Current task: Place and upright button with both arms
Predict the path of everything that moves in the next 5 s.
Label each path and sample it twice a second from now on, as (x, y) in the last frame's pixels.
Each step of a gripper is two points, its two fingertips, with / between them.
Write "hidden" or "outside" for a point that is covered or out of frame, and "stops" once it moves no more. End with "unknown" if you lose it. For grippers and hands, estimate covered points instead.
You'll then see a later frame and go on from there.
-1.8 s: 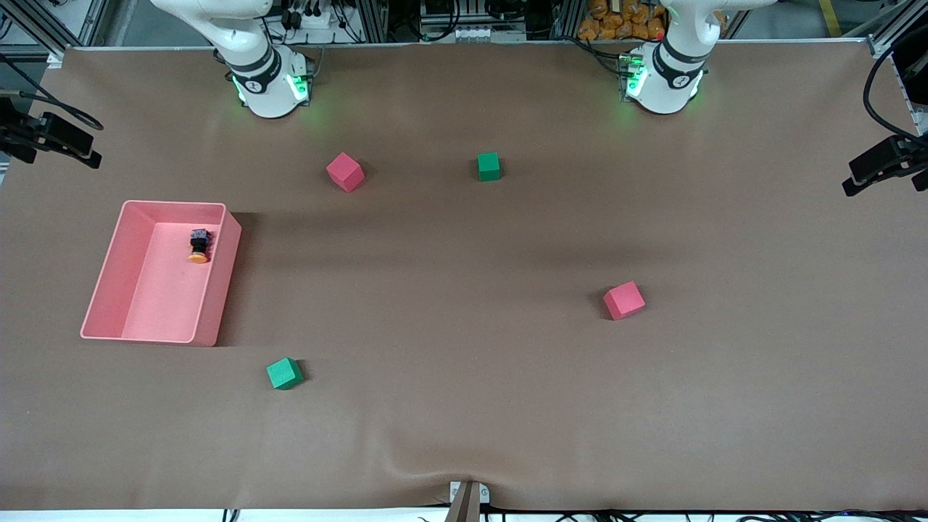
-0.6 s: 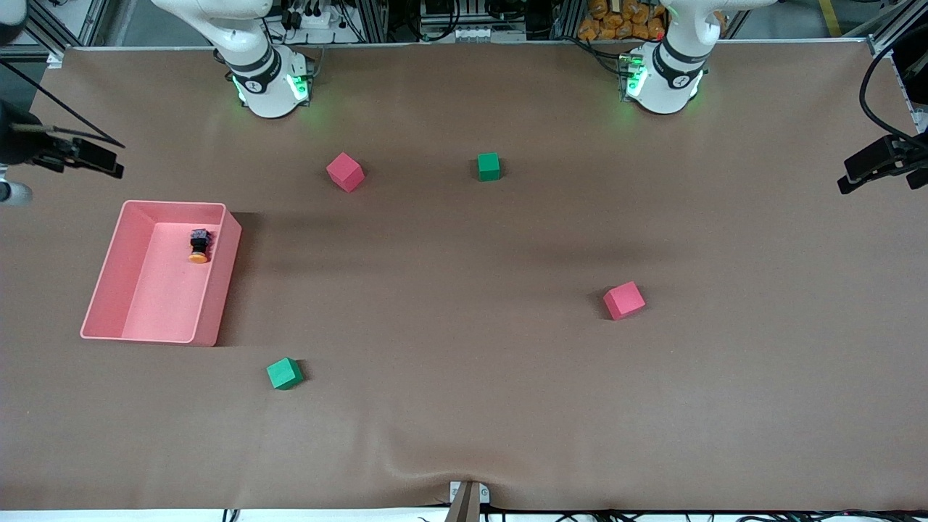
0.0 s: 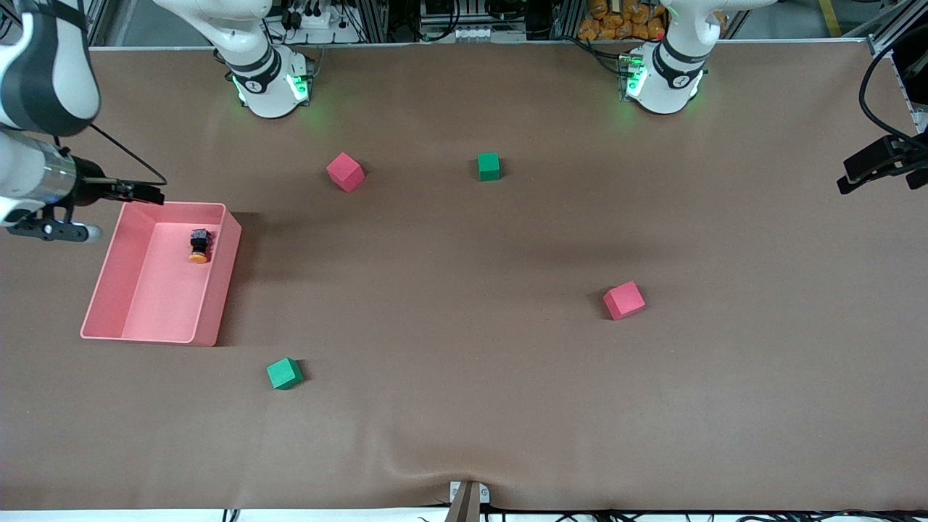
robot's right gripper: (116, 195)/(161, 199) (119, 212)/(157, 212) (152, 227)/(187, 225) (165, 228)/(199, 226) (166, 228)/(198, 226) (165, 231)/(198, 228) (175, 237)/(208, 234) (179, 235)/(212, 233) (179, 235)/(212, 233) (172, 241)/(206, 239) (173, 240)/(206, 239)

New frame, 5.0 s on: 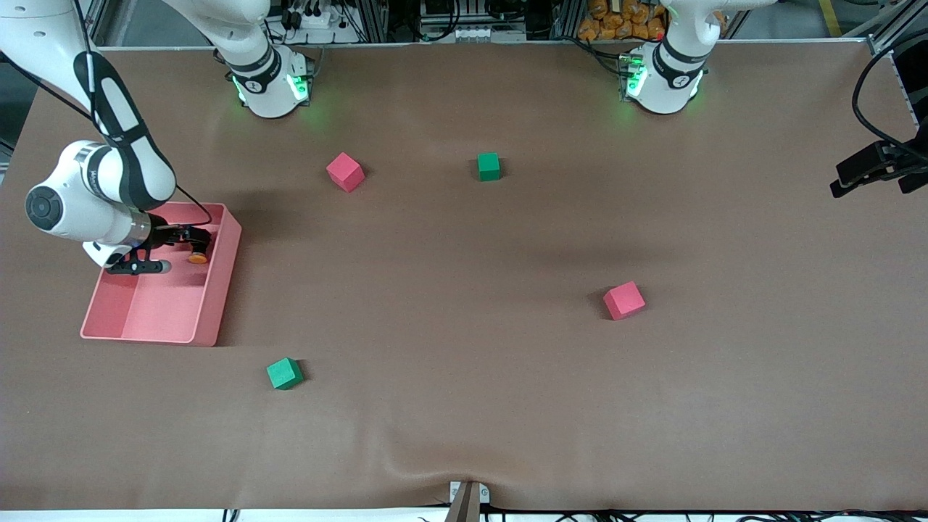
black button with orange cap: (200, 245) (200, 245) (200, 245) (200, 245) (197, 246) (187, 249) (165, 252) (138, 261) (180, 275) (285, 278) (384, 281)
robot's right gripper: (173, 240)/(206, 239) (179, 236)/(208, 234) (182, 235)/(208, 233) (184, 238)/(210, 236) (187, 240)/(207, 238) (183, 242)/(197, 241) (159, 247)/(174, 246) (133, 254)/(150, 251) (170, 275)/(189, 265) (271, 291)/(289, 280) (374, 277)/(391, 270)

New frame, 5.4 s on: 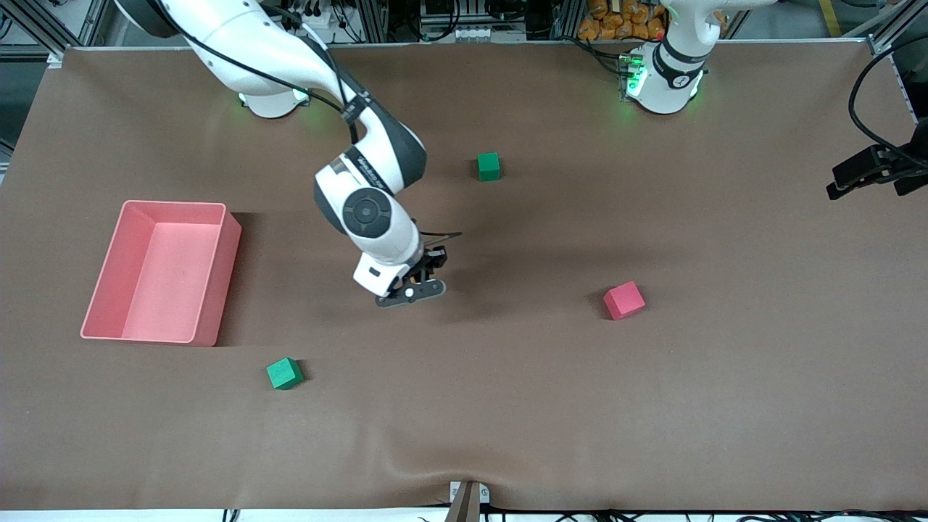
robot's left gripper: (832, 195)/(895, 190) (832, 194)/(895, 190) (832, 194)/(895, 191) (830, 195)/(893, 192) (826, 195)/(889, 193) (785, 204)/(843, 203) (701, 230)/(756, 225) (615, 252)/(667, 243) (548, 269)/(597, 263) (509, 281)/(554, 276) (469, 288)/(511, 286)
robot's right gripper: (412, 274)/(430, 269) (432, 281)/(449, 278) (444, 286)/(461, 283) (455, 283)/(472, 281) (438, 287)/(476, 285) (387, 304)/(430, 307) (297, 317)/(341, 314) (260, 312)/(302, 307) (169, 320)/(216, 311) (126, 268)/(178, 260) (85, 258)/(140, 253)

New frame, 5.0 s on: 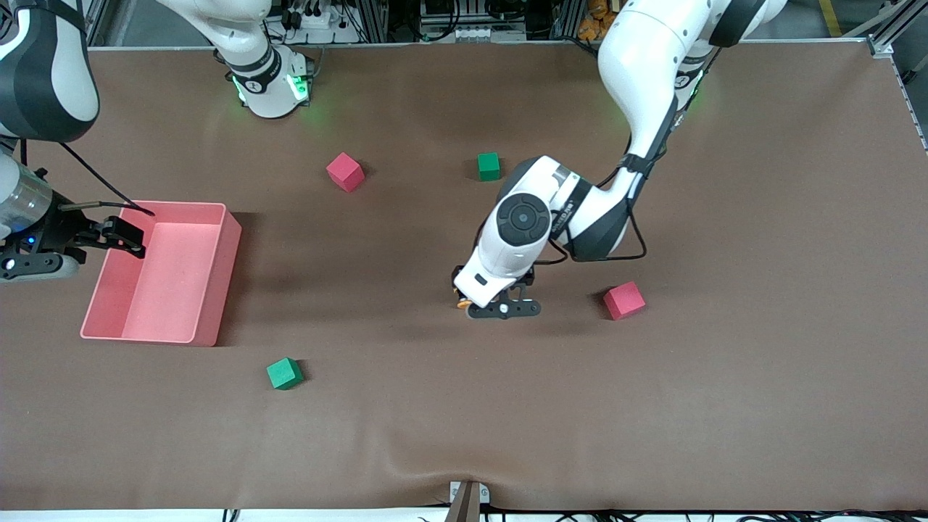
robot's left gripper: (466, 288)/(508, 286) (448, 289)/(488, 288) (441, 290)/(479, 290) (447, 292)/(480, 291) (448, 292)/(479, 291) (449, 290)/(479, 289) (454, 290)/(475, 290) (455, 291)/(472, 291) (452, 293)/(469, 292) (451, 295)/(469, 293) (441, 288)/(458, 283)
robot's right gripper: (85, 258)/(140, 253) (34, 240)/(90, 240) (41, 237)/(100, 233) (43, 223)/(103, 218) (41, 201)/(102, 197) (23, 209)/(91, 204) (25, 194)/(87, 191) (38, 179)/(97, 180) stops

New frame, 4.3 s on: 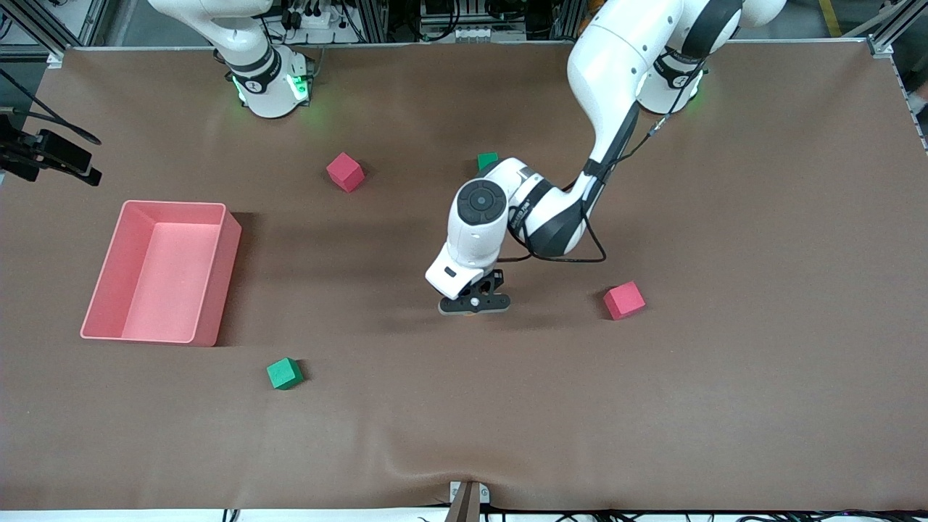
black button with orange cap: (470, 296) (464, 284) (458, 273) (457, 262) (466, 254) (471, 252) (475, 251) stops
robot's left gripper: (454, 297)/(472, 296) (447, 293)/(465, 290) (438, 280)/(456, 274) (445, 269)/(460, 259) (456, 263)/(471, 253) (464, 260)/(478, 250) (468, 261)/(481, 252) (472, 264)/(486, 254) stops

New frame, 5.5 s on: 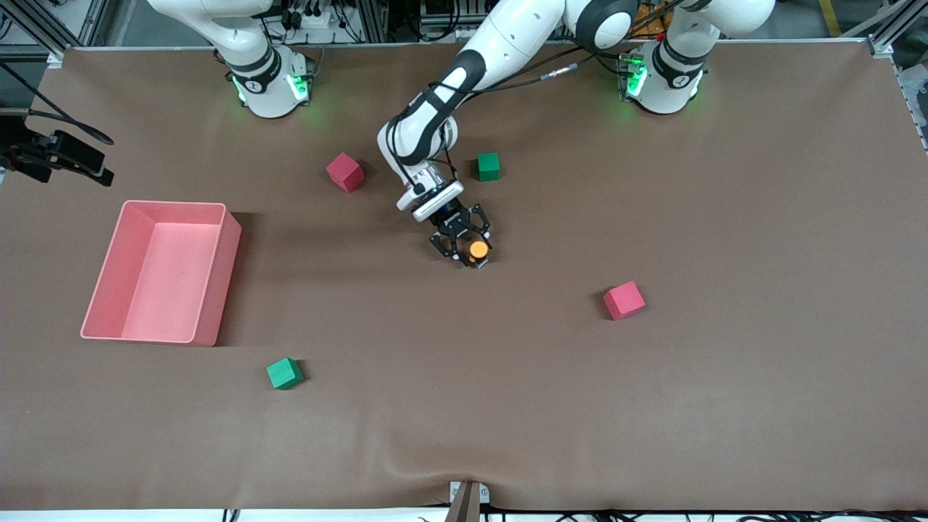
robot's left gripper: (469, 265)/(491, 250) (455, 256)/(485, 234) (445, 239)/(476, 216) (452, 243)/(484, 217) (485, 270)/(521, 242) (536, 313)/(579, 288) (582, 322)/(632, 302) (651, 323)/(703, 308) (715, 286)/(769, 271) (791, 191)/(849, 181) (833, 175)/(893, 168)

